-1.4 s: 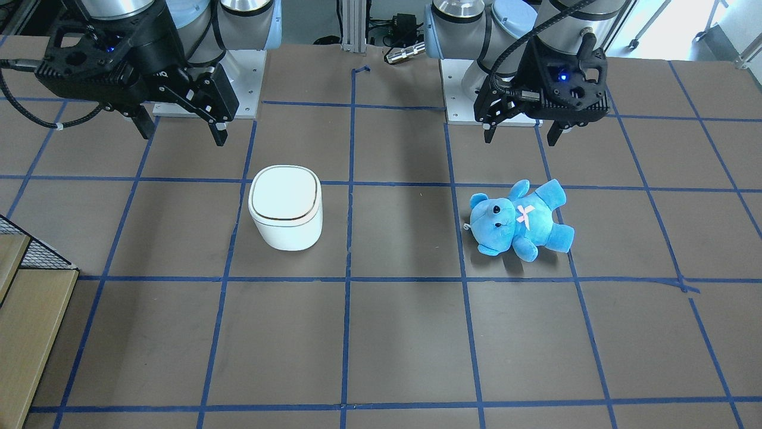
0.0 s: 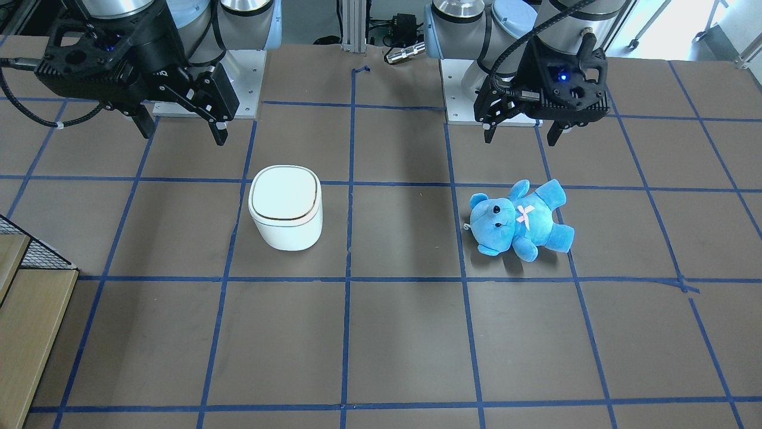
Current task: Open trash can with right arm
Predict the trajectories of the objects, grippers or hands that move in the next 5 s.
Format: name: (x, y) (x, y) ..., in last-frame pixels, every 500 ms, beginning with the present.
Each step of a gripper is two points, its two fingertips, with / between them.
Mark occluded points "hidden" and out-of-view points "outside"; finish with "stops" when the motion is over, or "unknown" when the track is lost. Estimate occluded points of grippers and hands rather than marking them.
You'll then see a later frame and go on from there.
robot's right gripper: (220, 141)/(154, 133) (220, 142)/(154, 134) (218, 144)/(155, 137) (189, 152)/(175, 150) (186, 151)/(186, 151) (224, 149)/(224, 149) (250, 161)/(250, 161) (257, 180)/(257, 180) (261, 190)/(261, 190) stops

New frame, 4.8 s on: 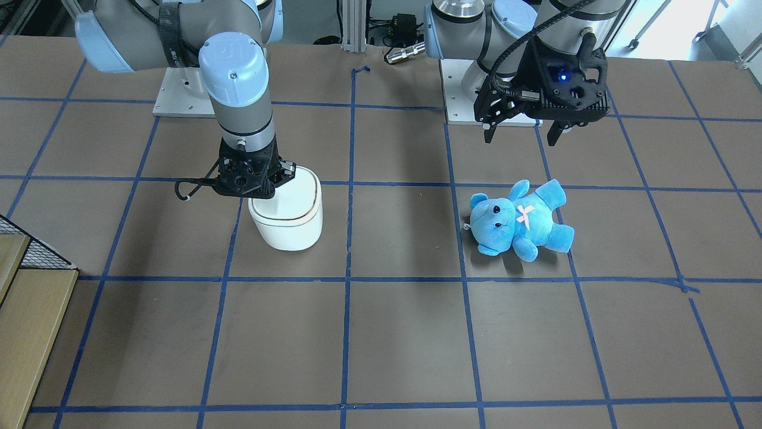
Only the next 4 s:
robot's right gripper: (261, 192)/(261, 192) (262, 192)/(262, 192) (261, 192)/(261, 192) (273, 191)/(247, 189) (273, 161)/(217, 157) (261, 131)/(196, 125) (226, 141)/(161, 134) (208, 145)/(141, 139) (209, 146)/(142, 140)

